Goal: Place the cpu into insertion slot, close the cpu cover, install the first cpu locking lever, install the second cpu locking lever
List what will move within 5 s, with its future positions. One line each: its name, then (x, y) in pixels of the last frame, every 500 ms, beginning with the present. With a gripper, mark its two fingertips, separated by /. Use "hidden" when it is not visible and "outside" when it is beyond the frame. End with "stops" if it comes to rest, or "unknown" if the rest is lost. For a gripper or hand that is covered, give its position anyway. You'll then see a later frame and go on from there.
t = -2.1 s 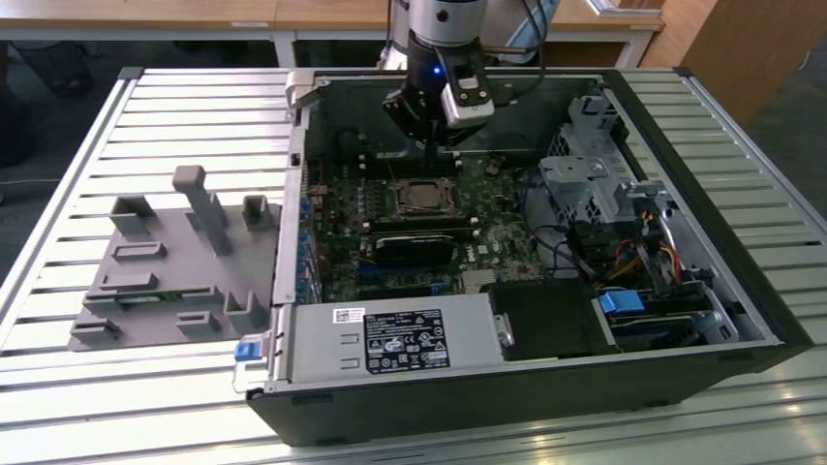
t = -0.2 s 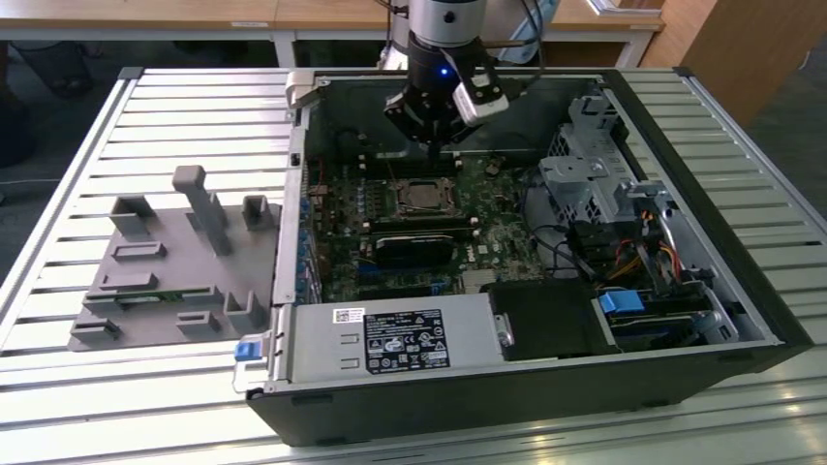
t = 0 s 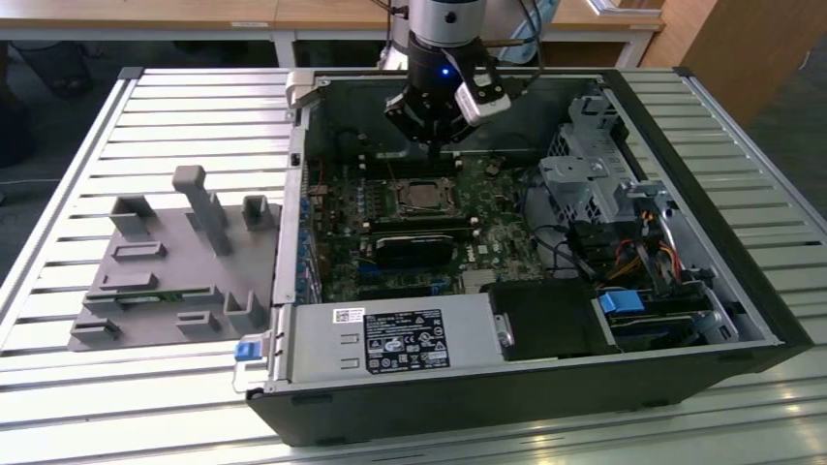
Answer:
gripper: (433, 165)/(433, 165) (433, 165)/(433, 165) (431, 165)/(430, 165) (420, 166)/(419, 166) (410, 166)/(410, 166) (402, 167)/(402, 167) (393, 167)/(392, 167) (385, 168)/(385, 168) (381, 167)/(381, 167) stops

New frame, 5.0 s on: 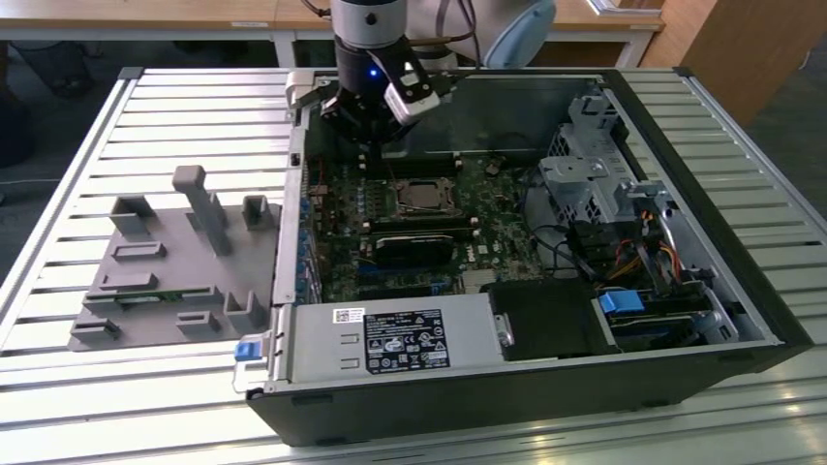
thin metal CPU locking lever: (390, 169) (390, 169) (390, 169) (392, 169) (395, 168) (403, 170) (407, 172) stops
gripper: (377, 164)/(376, 164) (376, 161)/(376, 161) (376, 159)/(375, 159) (381, 159)/(380, 159) (391, 160)/(391, 160) (404, 161)/(403, 161) (413, 161)/(412, 161) stops

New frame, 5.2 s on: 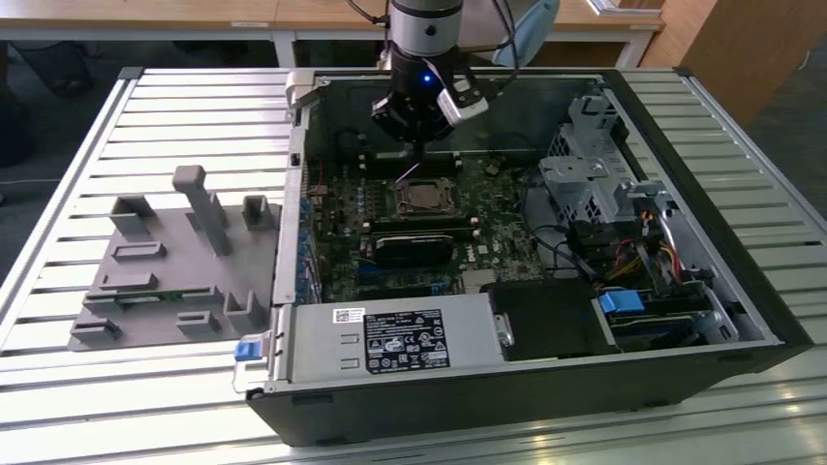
gripper: (418, 161)/(418, 161) (422, 163)/(422, 163) (427, 164)/(426, 165) (429, 167)/(429, 167) (430, 170)/(430, 170) (431, 171)/(431, 171) (432, 173)/(431, 173) (432, 175)/(431, 175) stops

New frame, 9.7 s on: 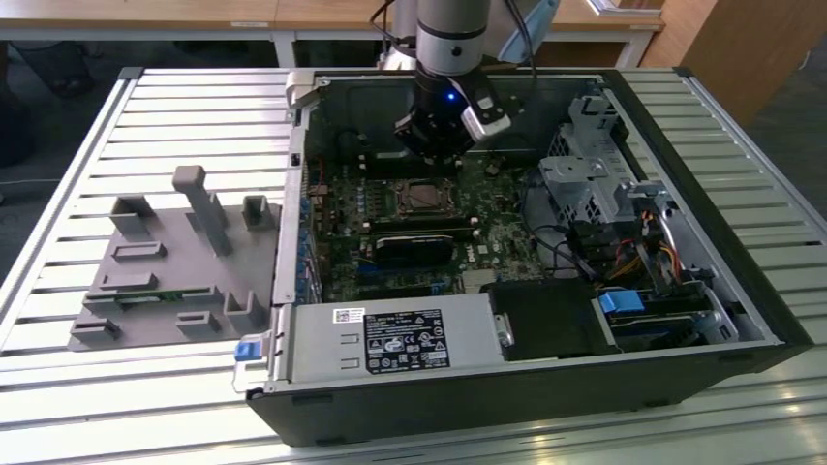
gripper: (437, 177)/(437, 177) (438, 178)/(437, 178) (438, 179)/(438, 179) (439, 181)/(438, 181) (439, 180)/(439, 180) (440, 170)/(440, 170) (441, 170)/(441, 170) (443, 179)/(443, 179) (443, 184)/(442, 184) (443, 190)/(442, 190) (444, 197)/(443, 197)

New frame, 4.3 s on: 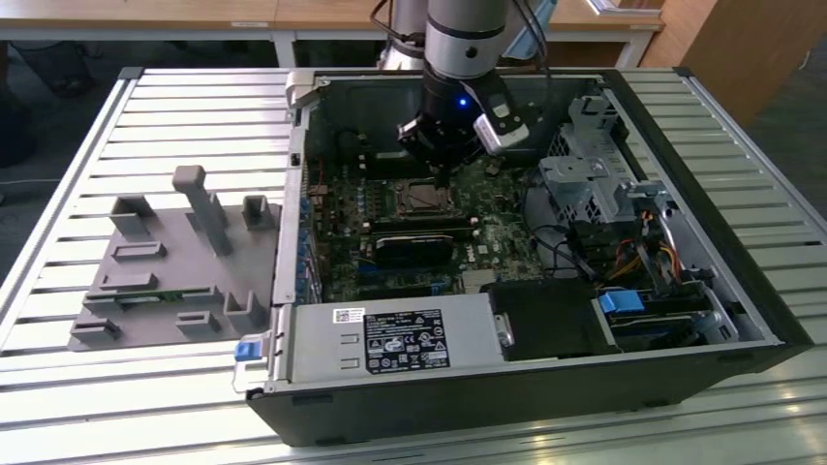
thin metal CPU locking lever: (454, 198) (450, 199) (446, 200) (443, 201) (439, 202) (434, 206) (431, 208) stops
gripper: (442, 187)/(442, 187) (444, 195)/(443, 195) (444, 197)/(443, 197) (444, 200)/(443, 200) (435, 202)/(435, 202) (422, 204)/(421, 204) (420, 206)/(419, 206) (418, 209)/(418, 209) (413, 210)/(412, 210) stops

